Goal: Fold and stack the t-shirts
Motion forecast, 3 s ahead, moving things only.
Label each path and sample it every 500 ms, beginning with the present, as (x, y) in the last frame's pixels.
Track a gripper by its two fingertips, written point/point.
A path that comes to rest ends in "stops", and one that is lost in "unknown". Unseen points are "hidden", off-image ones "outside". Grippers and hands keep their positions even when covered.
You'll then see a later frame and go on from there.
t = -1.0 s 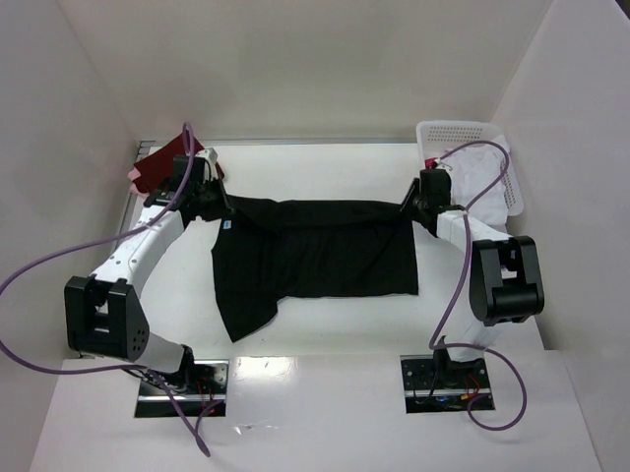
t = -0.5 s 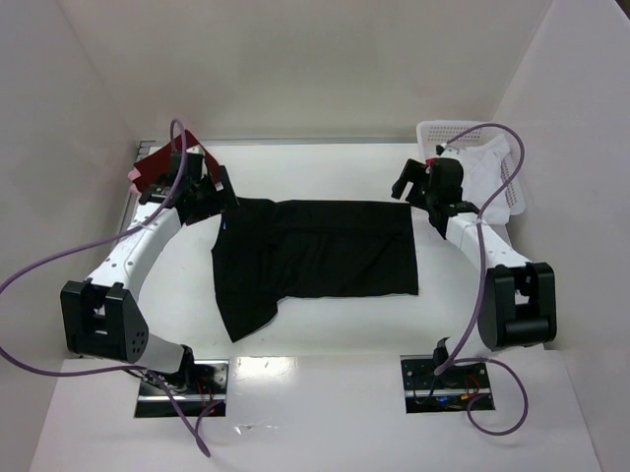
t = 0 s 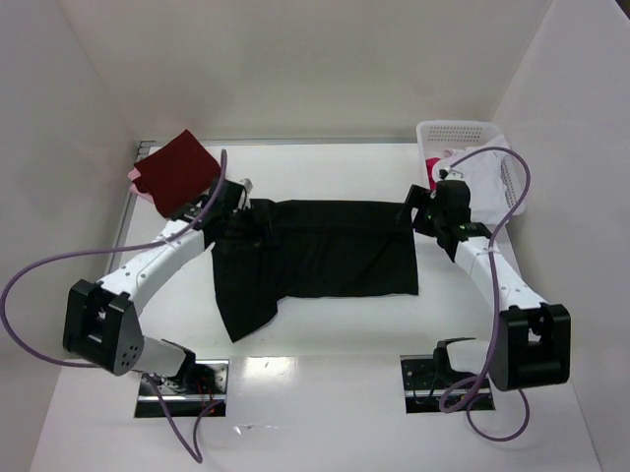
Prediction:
robot's left gripper: (248, 249)/(277, 242) (222, 289)/(250, 271) (214, 316)/(234, 288) (215, 325)/(234, 297) (216, 325)/(236, 302) (223, 316)/(238, 303) (232, 307)/(232, 307)
robot's right gripper: (399, 215)/(426, 224) (399, 224)/(425, 236) (397, 234)/(418, 254) (395, 245)/(416, 266) (392, 259)/(413, 279) (394, 258)/(413, 279) (396, 266)/(413, 285)

